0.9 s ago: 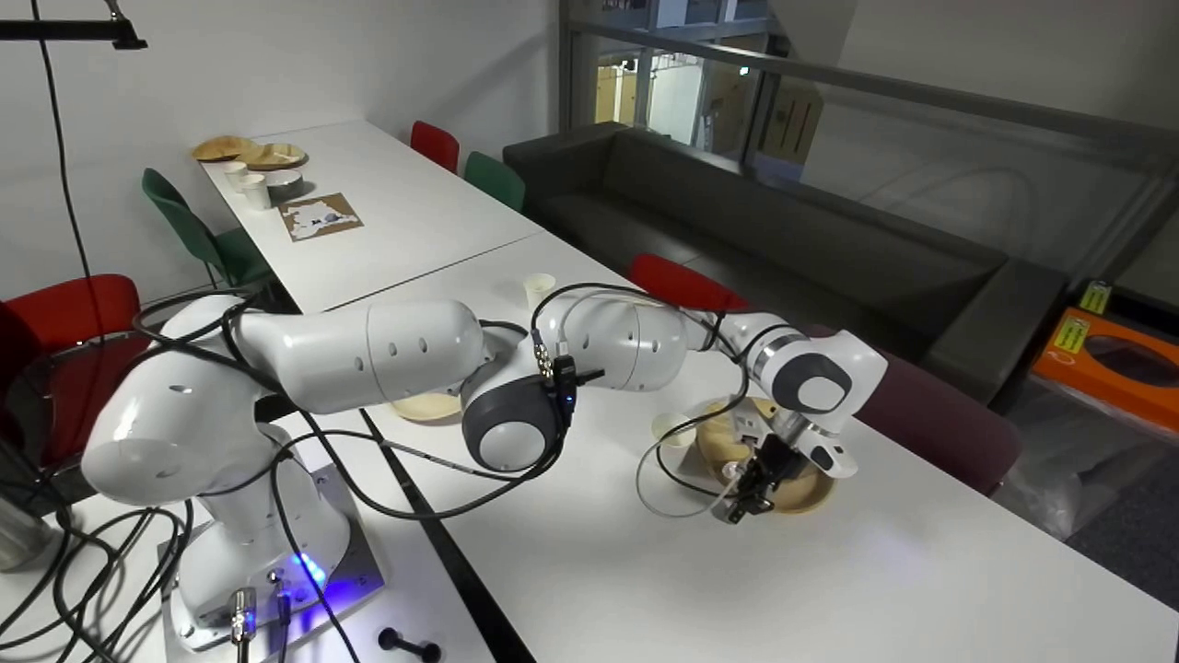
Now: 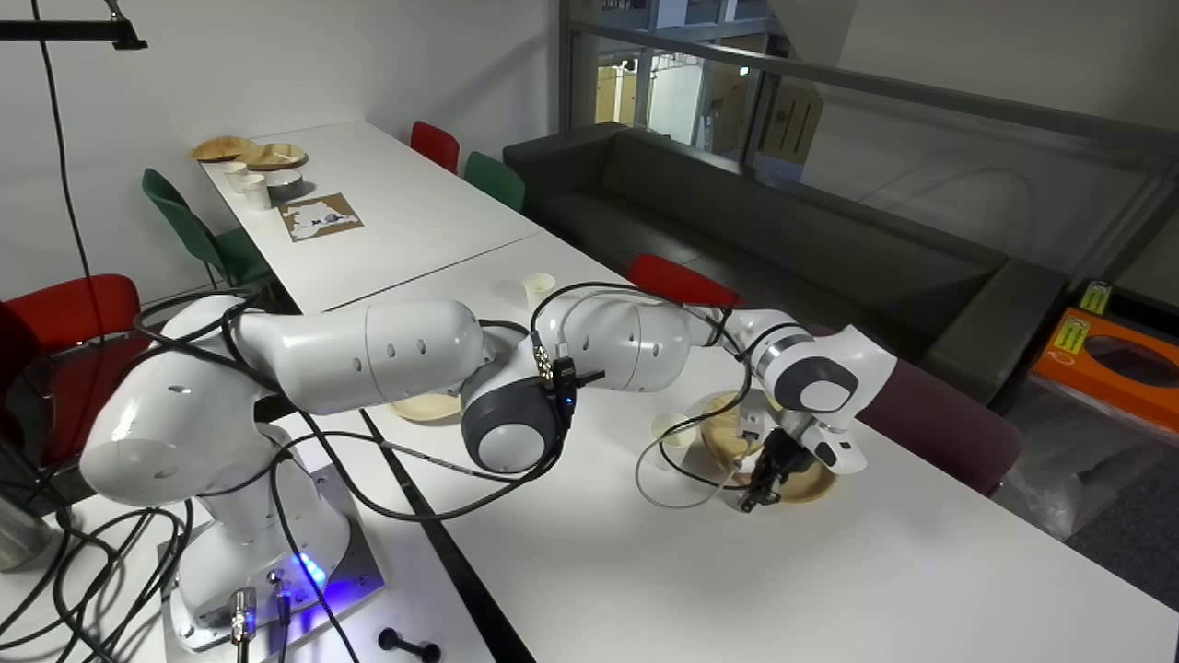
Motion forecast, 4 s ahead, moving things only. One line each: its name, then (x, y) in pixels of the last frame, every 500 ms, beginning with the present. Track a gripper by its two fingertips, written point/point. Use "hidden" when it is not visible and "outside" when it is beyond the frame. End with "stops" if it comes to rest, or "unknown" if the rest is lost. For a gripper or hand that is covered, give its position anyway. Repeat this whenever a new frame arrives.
gripper: (742, 511)/(742, 511) (744, 517)/(744, 517) (803, 481)/(803, 480) (824, 431)/(823, 431) (826, 405)/(825, 404) (827, 408)/(817, 393) (876, 430)/(840, 393) (970, 488)/(891, 432) (995, 487)/(903, 440)

